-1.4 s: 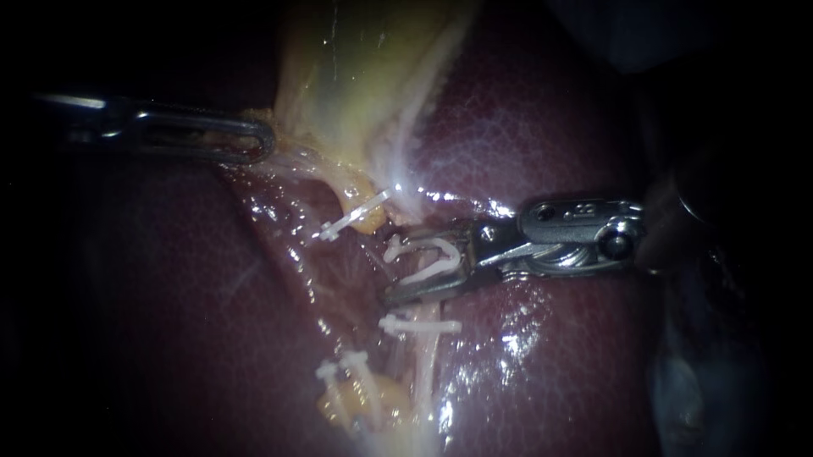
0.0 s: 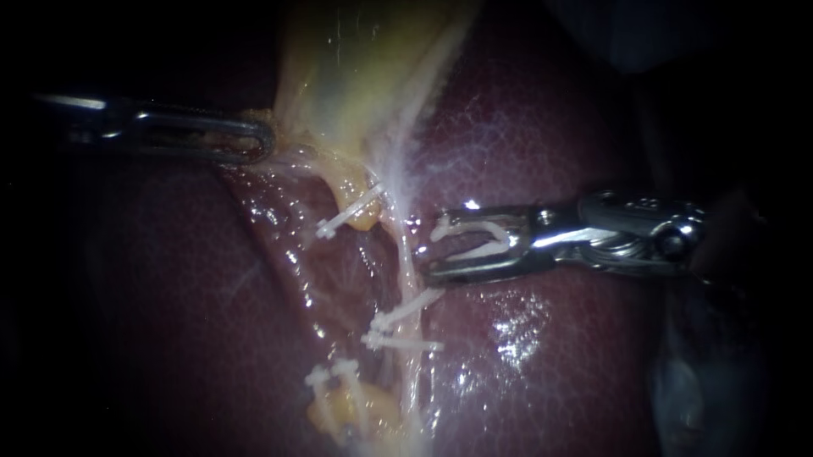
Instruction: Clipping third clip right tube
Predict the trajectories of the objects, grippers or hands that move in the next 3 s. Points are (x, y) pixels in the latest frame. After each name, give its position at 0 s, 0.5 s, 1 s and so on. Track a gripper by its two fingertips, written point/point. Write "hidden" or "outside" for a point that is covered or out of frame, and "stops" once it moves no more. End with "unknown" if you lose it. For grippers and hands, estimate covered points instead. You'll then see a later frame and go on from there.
white surgical clip: (469, 244) (425, 252) (399, 251) (390, 238) (379, 232) (374, 241) (371, 246)
right gripper: (437, 218)/(423, 274) (394, 230)/(382, 277) (367, 234)/(358, 274) (351, 224)/(352, 262) (335, 223)/(339, 254) (325, 238)/(329, 260) (319, 248)/(323, 264)

